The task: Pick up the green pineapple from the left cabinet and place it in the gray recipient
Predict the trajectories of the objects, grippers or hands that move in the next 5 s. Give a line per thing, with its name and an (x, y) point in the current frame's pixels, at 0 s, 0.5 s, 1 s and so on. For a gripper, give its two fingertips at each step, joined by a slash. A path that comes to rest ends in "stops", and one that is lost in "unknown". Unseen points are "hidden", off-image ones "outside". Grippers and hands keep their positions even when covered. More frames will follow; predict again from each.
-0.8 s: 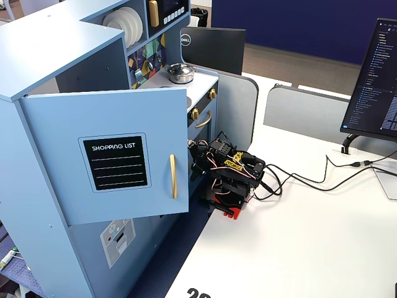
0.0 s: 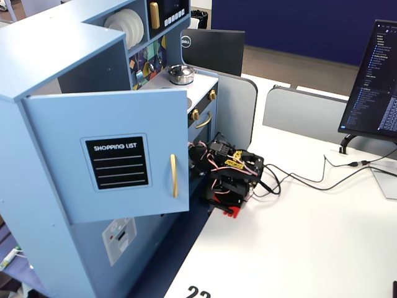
black robot gripper: (185, 180)/(183, 176) (177, 177)/(172, 169) (167, 173)/(159, 161) (151, 170)/(145, 154) (141, 172)/(135, 156) (134, 172)/(131, 162) (133, 172)/(131, 164) (150, 156)/(149, 148) (162, 119)/(163, 111) (154, 99)/(157, 91) (142, 109)/(143, 97)

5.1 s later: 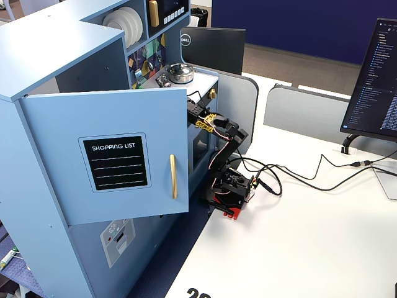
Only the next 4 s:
black robot gripper: (139, 112)/(140, 99) (143, 106)/(145, 93) (167, 146)/(166, 139) (185, 172)/(182, 169) (191, 177)/(188, 174) (192, 178)/(189, 175) stops

